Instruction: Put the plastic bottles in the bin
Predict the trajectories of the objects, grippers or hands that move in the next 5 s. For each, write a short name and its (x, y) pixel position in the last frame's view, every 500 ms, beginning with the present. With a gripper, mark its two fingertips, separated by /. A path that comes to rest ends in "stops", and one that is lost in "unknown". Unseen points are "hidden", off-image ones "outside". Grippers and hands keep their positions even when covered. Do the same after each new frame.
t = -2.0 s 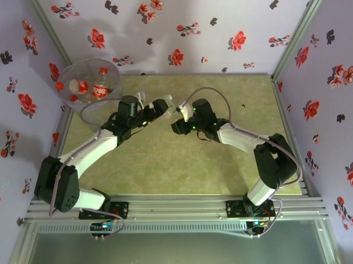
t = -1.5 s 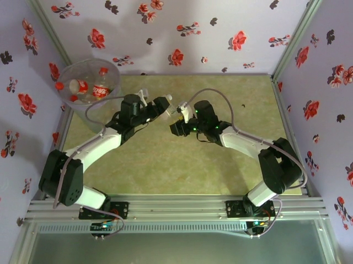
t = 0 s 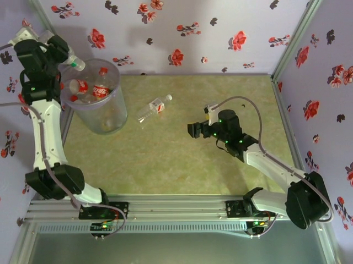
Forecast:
clear bottle with green label: (62, 52) (79, 59) hidden hidden (87, 75) stops
robot's left gripper: (47, 48)/(57, 39) (66, 55)/(77, 50) (80, 63)/(90, 59) (81, 64)/(92, 60) (70, 62)/(89, 56) (62, 55)/(83, 49) (115, 58)/(137, 61) (161, 78)/(178, 89) (154, 91)/(169, 98) (152, 99)/(167, 105) (155, 104)/(165, 108)
robot's right gripper: (190, 124)/(207, 117) (192, 126)/(209, 120) (192, 128)/(209, 121) (192, 128)/(209, 121) (192, 128)/(209, 121) (194, 126)/(211, 121) (199, 119)/(217, 119) (206, 118)/(223, 119) (204, 123)/(221, 125) stops

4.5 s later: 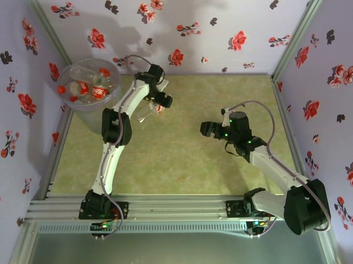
clear bottle with white and red label: (154, 109) (155, 110) (157, 110) (147, 92) (129, 61) (100, 43) (95, 56) (99, 72) (102, 79) stops
robot's left gripper: (152, 99)/(167, 105) (155, 104)/(165, 108) (157, 104)/(165, 107) (162, 89)/(170, 92) (152, 46)/(162, 49) (89, 30)/(99, 29) (81, 42)/(91, 41) (97, 62)/(106, 64) (103, 75)/(110, 78) (101, 79)/(108, 80) (93, 78)/(109, 79)

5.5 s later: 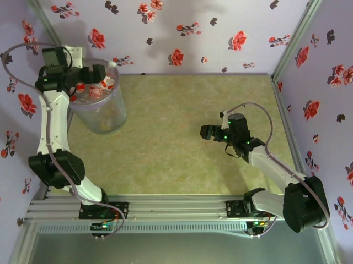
clear bottle with green label: (88, 73) (88, 73) (88, 73) (92, 70) (121, 65) (159, 73) (173, 76) (181, 78) stops
clear bottle with white and red label: (105, 83) (104, 82) (104, 82) (109, 80) (132, 80) (157, 91) (169, 95) (177, 97) stops
translucent plastic bin: (94, 96) (94, 96) (94, 96) (98, 93) (121, 88) (149, 93) (161, 96) (169, 98) stops
robot's left gripper: (82, 71)/(101, 70) (38, 81)/(50, 70) (56, 96)/(60, 88) (67, 95)/(70, 90) (90, 84)/(93, 81) (121, 78)/(124, 76) (142, 80)/(145, 79) (134, 83)/(150, 77) (89, 83)/(112, 79) (85, 136)/(105, 131) (91, 125)/(110, 121)
robot's right gripper: (203, 129)/(220, 129) (203, 128)/(220, 129) (204, 131)/(221, 130) (204, 132)/(221, 131) (204, 132)/(221, 131) (214, 124)/(232, 126) (226, 124)/(243, 129) (225, 124)/(242, 130) (232, 120)/(250, 126) (238, 129)/(257, 133) (240, 120)/(259, 124)

